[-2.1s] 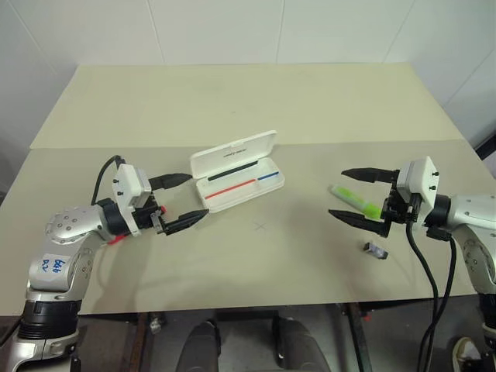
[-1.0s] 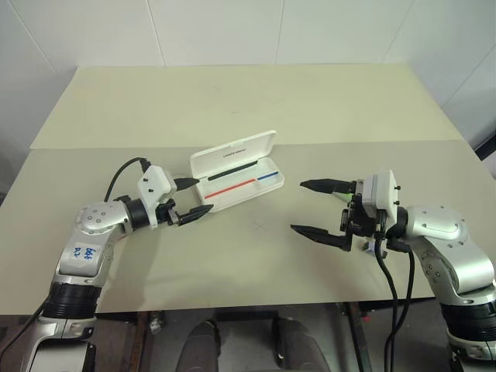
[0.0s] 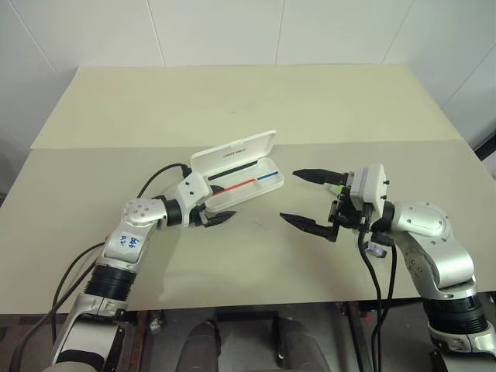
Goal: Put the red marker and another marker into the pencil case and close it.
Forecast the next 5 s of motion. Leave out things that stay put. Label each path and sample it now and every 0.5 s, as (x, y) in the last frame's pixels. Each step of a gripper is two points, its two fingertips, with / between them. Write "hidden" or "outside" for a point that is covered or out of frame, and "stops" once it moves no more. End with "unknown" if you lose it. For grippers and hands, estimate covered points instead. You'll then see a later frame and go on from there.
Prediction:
white pencil case: (236, 172) (236, 172) (236, 171) (233, 169) (240, 180) (254, 194) (266, 207) (269, 212) (267, 212) (263, 213) (261, 213)
left gripper: (225, 188)/(236, 212) (225, 193)/(236, 216) (225, 197)/(235, 218) (223, 201)/(229, 212) (226, 214)/(229, 219) (234, 226)/(237, 232) (242, 235)/(244, 244) (247, 237)/(248, 251) (235, 229)/(239, 246) (182, 216)/(201, 247) (126, 210)/(153, 239)
right gripper: (292, 173)/(280, 214) (292, 172)/(279, 213) (292, 171)/(278, 211) (293, 169)/(279, 209) (298, 174)/(284, 213) (314, 187)/(302, 226) (325, 196)/(314, 235) (321, 191)/(309, 231) (317, 190)/(306, 229) (321, 184)/(310, 225) (319, 175)/(308, 218)

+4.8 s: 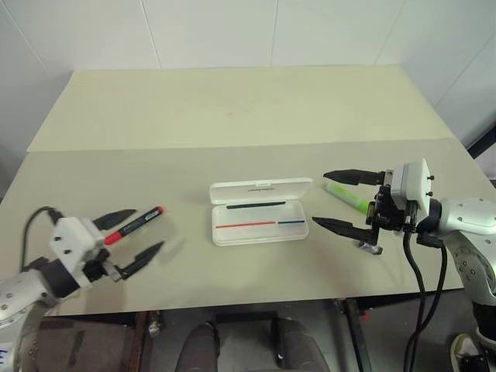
red and black marker: (134, 226) (134, 226) (134, 226) (134, 229) (143, 243) (156, 251) (200, 231) (230, 220) (244, 219) (250, 214) (251, 213)
left gripper: (137, 210)/(164, 241) (109, 209)/(135, 236) (127, 213)/(150, 236) (138, 223)/(149, 234) (147, 237)/(153, 246) (160, 244)/(165, 254) (205, 226)/(207, 236) (233, 215)/(235, 226) (247, 214)/(249, 224) (253, 209)/(254, 219) (255, 203)/(257, 218)
right gripper: (322, 175)/(312, 218) (315, 175)/(302, 217) stops

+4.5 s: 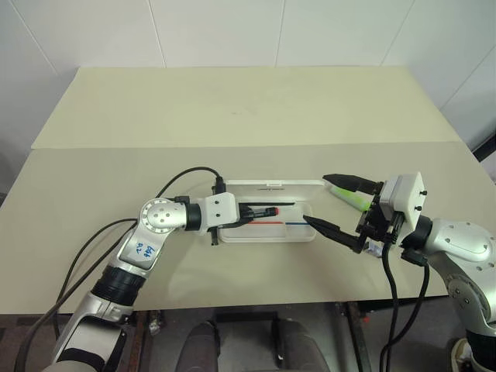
green highlighter: (354, 201) (354, 201) (354, 201) (354, 201) (354, 201) (354, 201) (354, 201) (354, 201) (360, 207) (393, 228) (332, 227)
left gripper: (253, 209)/(254, 219) (255, 203)/(257, 218) (257, 198)/(260, 217) (260, 188)/(263, 218) (257, 200)/(259, 233) (250, 199)/(254, 235) (254, 185)/(264, 222) (255, 185)/(263, 223) (254, 184)/(260, 224) (240, 192)/(244, 229) (214, 199)/(219, 235)
right gripper: (322, 177)/(302, 216) (322, 177)/(302, 216) (322, 178)/(301, 216) (322, 178)/(301, 215) (321, 178)/(301, 215) (344, 184)/(326, 213) (369, 184)/(352, 207) (355, 194)/(341, 213) (363, 202)/(353, 212) (395, 223)/(387, 236) (335, 222)/(329, 237)

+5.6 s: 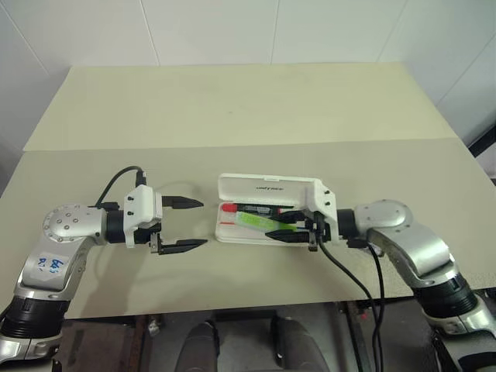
green highlighter: (265, 224) (249, 227) stops
small purple eraser: (374, 249) hidden hidden hidden (374, 249) (374, 249) (374, 249) (374, 249) (374, 249) (374, 246) (358, 232)
left gripper: (204, 205)/(208, 240) (201, 207)/(207, 243) (198, 208)/(203, 244) (199, 205)/(205, 241) (202, 205)/(207, 242) (218, 206)/(224, 244) (239, 205)/(243, 246) stops
right gripper: (270, 218)/(264, 234) (249, 221)/(246, 236) (244, 222)/(242, 239) (239, 215)/(239, 250) (262, 208)/(258, 245) (328, 210)/(315, 243) (375, 223)/(355, 250) (381, 230)/(363, 255) (368, 232)/(355, 258) (374, 241)/(366, 250) (357, 228)/(351, 236)

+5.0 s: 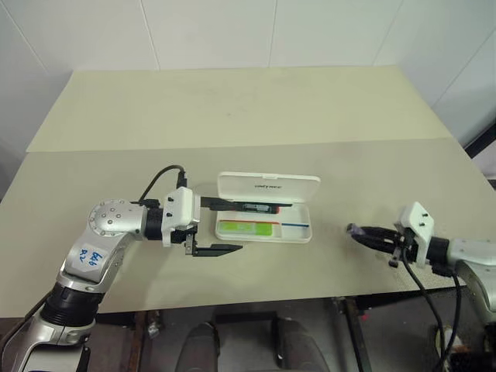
small purple eraser: (358, 232) (310, 222) (294, 228) (294, 229) (295, 233) stops
left gripper: (239, 206)/(243, 247) (236, 212)/(238, 251) (236, 212)/(237, 251) (234, 210)/(237, 249) (234, 209)/(237, 247) (233, 208)/(237, 247) (227, 207)/(230, 240) (219, 214)/(220, 219) (188, 184)/(190, 188) (213, 179)/(214, 183) (218, 184)/(217, 190)
right gripper: (357, 228)/(351, 236) (311, 216)/(307, 226) (293, 223)/(290, 234) (294, 225)/(290, 236) (296, 221)/(294, 239) (303, 206)/(301, 241) (335, 208)/(328, 245) (346, 195)/(332, 232) (343, 195)/(329, 232) (339, 193)/(324, 229) (339, 194)/(321, 229)

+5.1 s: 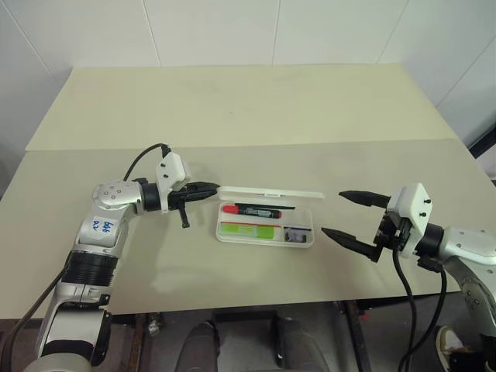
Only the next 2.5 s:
left gripper: (219, 185)/(218, 191) (230, 206)/(231, 209) (245, 215)/(245, 219) (255, 220)/(254, 224) (260, 218)/(259, 222) (264, 212)/(264, 216)
right gripper: (339, 194)/(321, 229) (336, 192)/(318, 226) (336, 188)/(317, 222) (333, 191)/(313, 223) (330, 192)/(309, 224) (329, 191)/(308, 222)

